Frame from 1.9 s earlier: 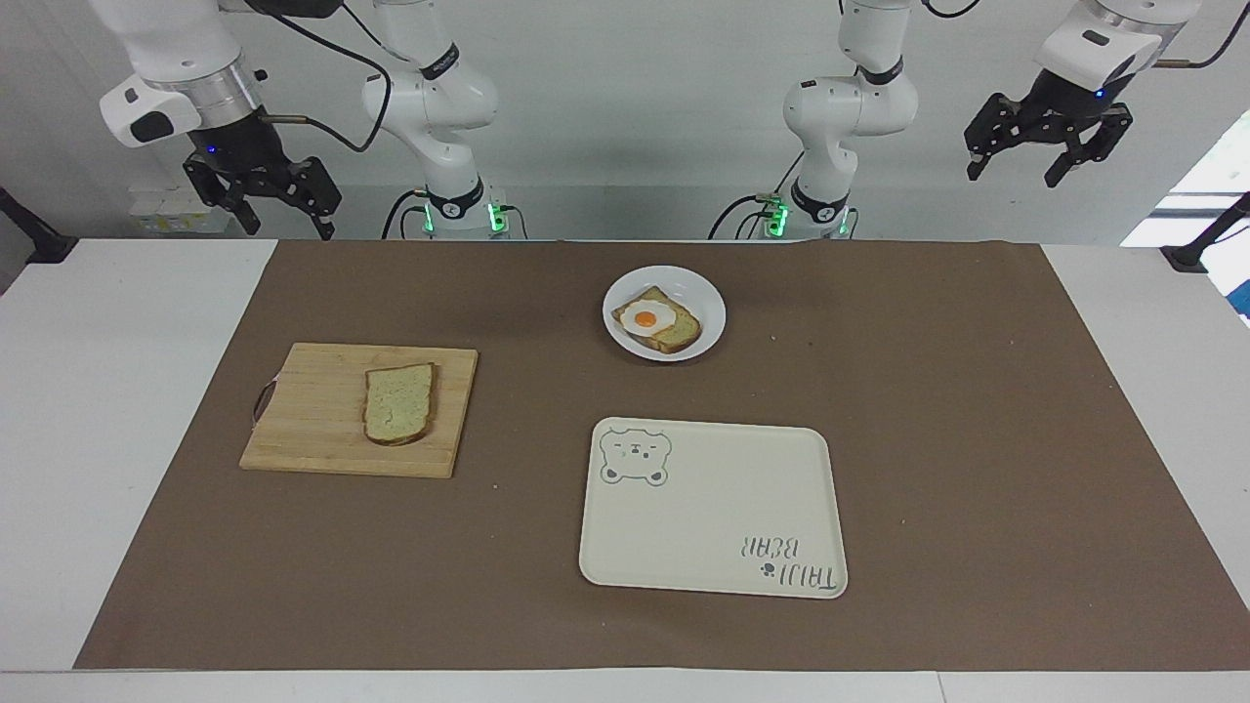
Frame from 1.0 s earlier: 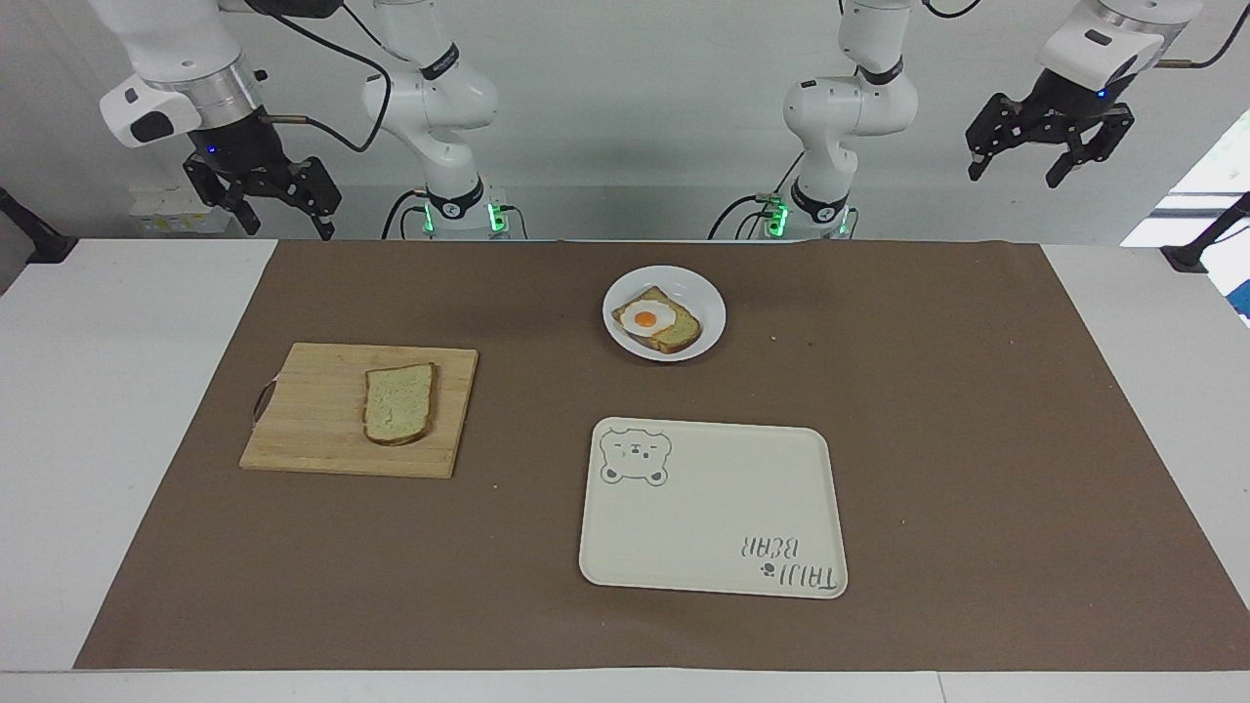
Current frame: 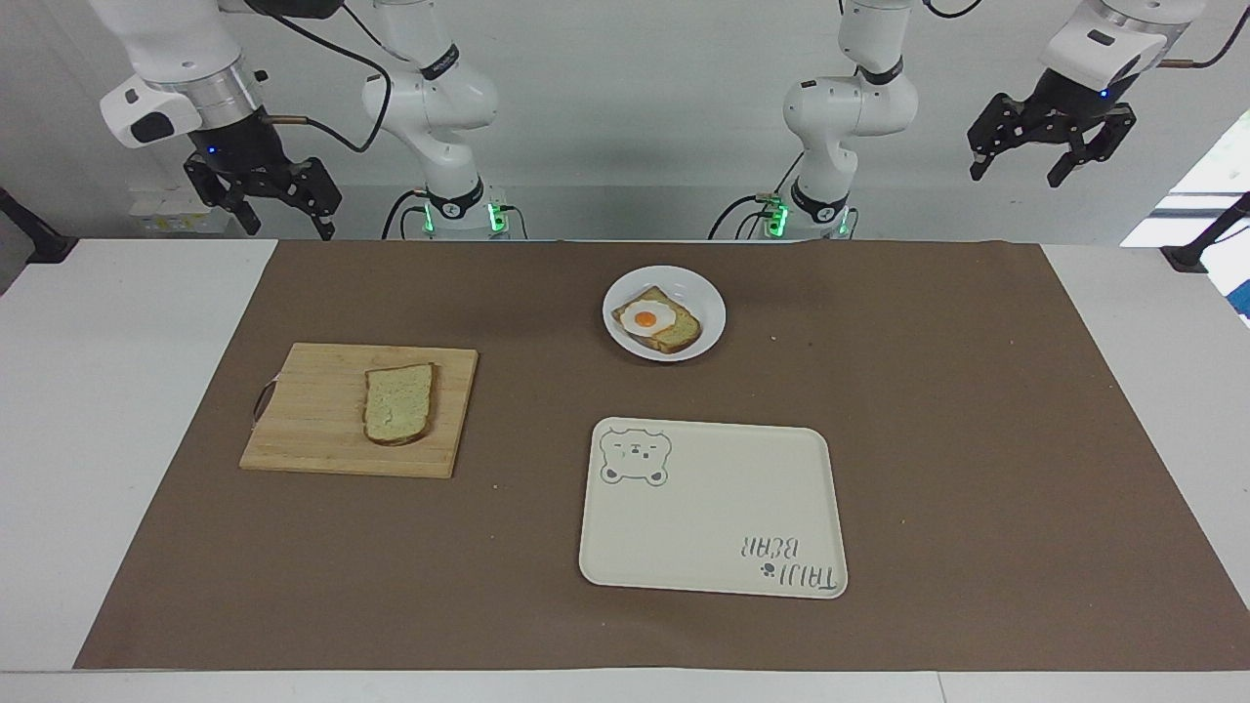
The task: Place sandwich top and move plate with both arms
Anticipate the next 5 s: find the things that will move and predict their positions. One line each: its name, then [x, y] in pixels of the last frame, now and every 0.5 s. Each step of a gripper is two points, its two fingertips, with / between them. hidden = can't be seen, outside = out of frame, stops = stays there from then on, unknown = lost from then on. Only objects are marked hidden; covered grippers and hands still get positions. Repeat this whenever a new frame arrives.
robot's right gripper: [257, 229]/[326, 235] [257, 230]/[326, 236] [244, 227]/[311, 234] [253, 242]/[319, 248] [273, 302]/[337, 303] [290, 364]/[350, 362] [328, 404]/[383, 397] [345, 407]/[395, 401] [356, 407]/[395, 402] [369, 408]/[387, 405] [374, 409]/[379, 408]

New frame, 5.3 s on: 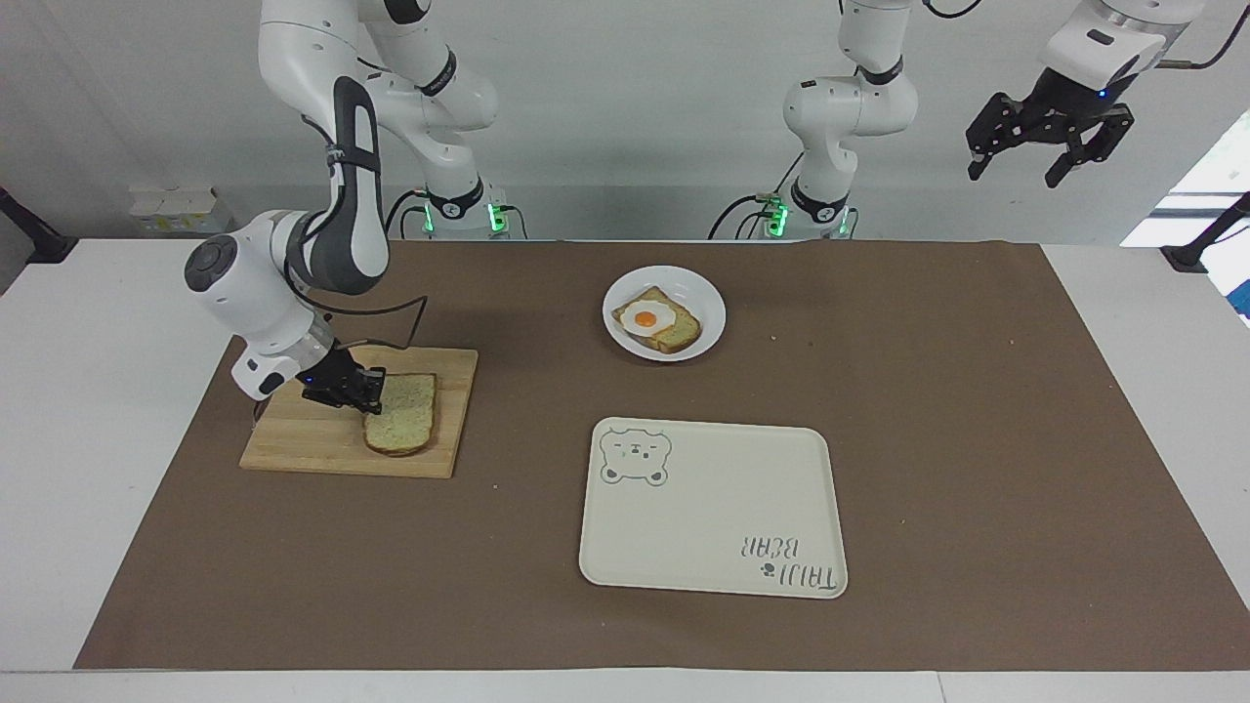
plain bread slice: [400, 412] [403, 384] [467, 359] [546, 341] [629, 328] [663, 318] stops
robot's right gripper: [371, 411]/[376, 411] [373, 382]/[378, 381] [436, 356]/[442, 355] [515, 340]/[520, 339] [597, 324]/[603, 323] [635, 312]/[640, 311] [648, 312]/[653, 312] [642, 315]/[656, 314] [623, 314]/[671, 310] [594, 328]/[645, 325] [526, 329]/[583, 332]

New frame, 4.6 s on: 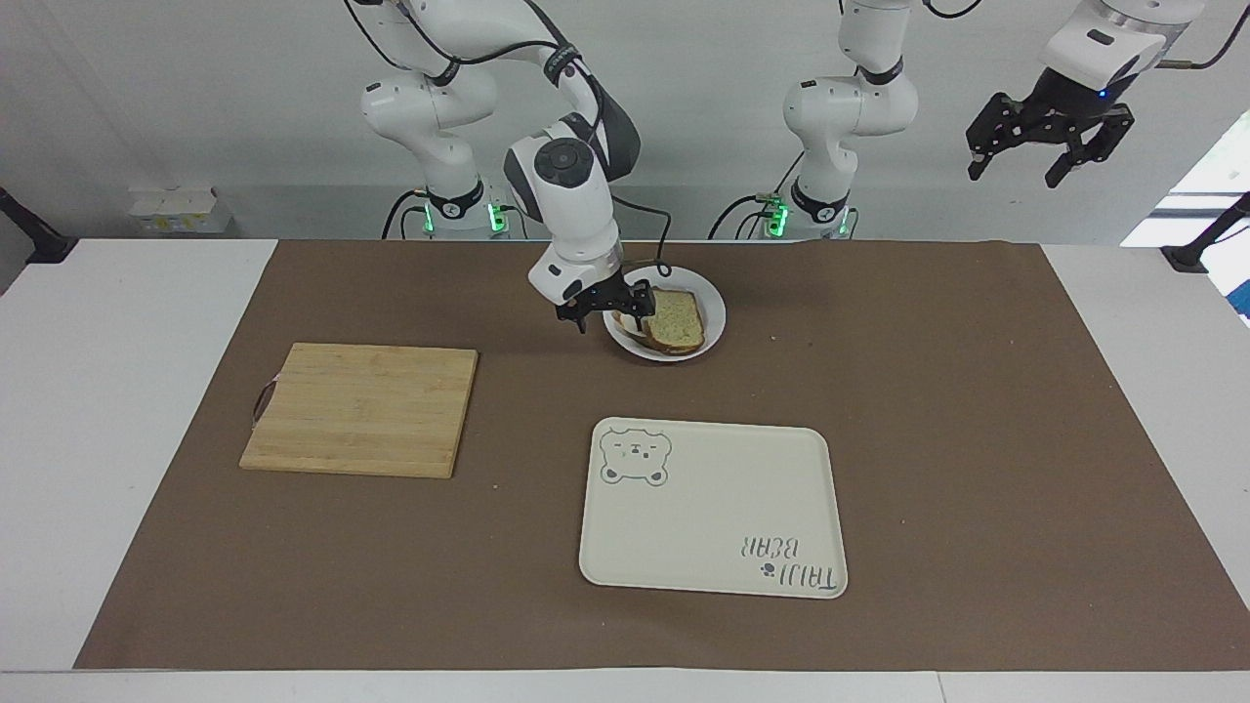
robot's left gripper: [977, 175]/[1048, 181] [977, 175]/[1048, 180] [977, 175]/[1048, 180] [977, 175]/[1048, 180] [977, 175]/[1048, 180] [977, 175]/[1048, 180] [958, 173]/[1028, 183] [867, 224]/[925, 245] [780, 262]/[825, 285] [723, 283]/[759, 303] [712, 291]/[742, 311]
robot's right gripper: [582, 330]/[635, 328] [517, 328]/[574, 332] [459, 300]/[521, 309] [409, 263]/[471, 276] [341, 245]/[404, 259] [276, 245]/[343, 252] [276, 239]/[345, 244] [281, 235]/[351, 239] stops

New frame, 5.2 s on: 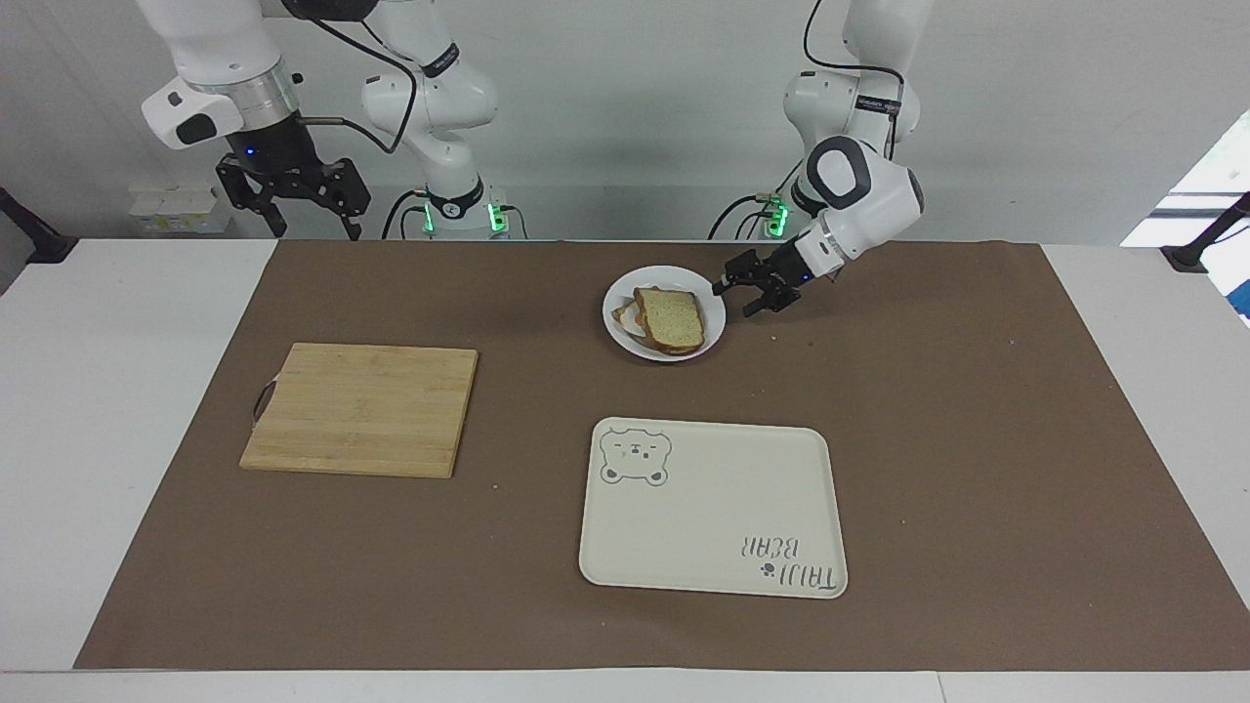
plain bread slice: [672, 320] [672, 320] [672, 320] [672, 320] [670, 320] [670, 319] [699, 340] [731, 383] [777, 464] [746, 496] [722, 498]
white plate with egg toast: [664, 312] [664, 312] [664, 312] [664, 312] [664, 312] [664, 313] [689, 334] [719, 377] [763, 456] [732, 488] [709, 485]
robot's left gripper: [714, 294]/[742, 314] [713, 302]/[733, 317] [710, 314]/[726, 327] [709, 315]/[723, 326] [704, 313]/[711, 319] [705, 313]/[706, 314] [734, 329]/[735, 330] [772, 376]/[772, 377] [815, 442]/[815, 443] [785, 471]/[785, 472] [756, 469]/[757, 470]

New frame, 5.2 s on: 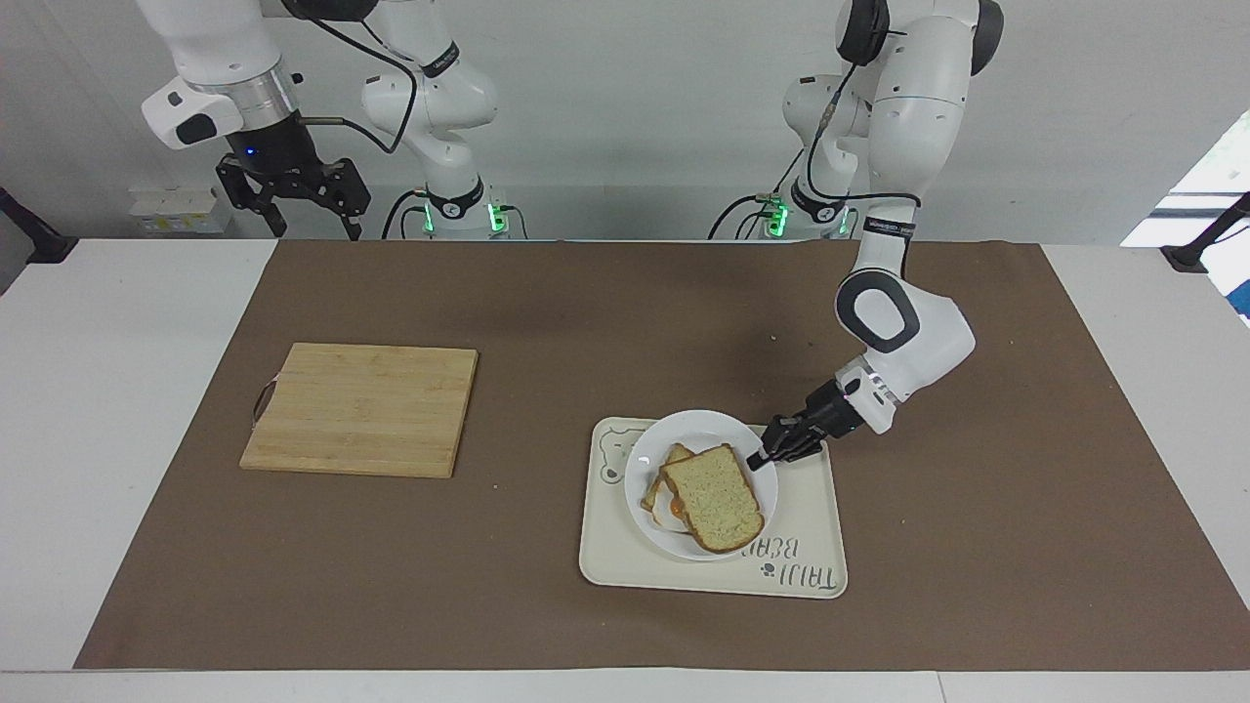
robot's left gripper: [751, 468]/[755, 469] [762, 464]/[784, 474] [838, 435]/[876, 448] [971, 317]/[1032, 331] [1029, 197]/[1110, 208] [1028, 167]/[1106, 179] [1018, 177]/[1093, 185] stops

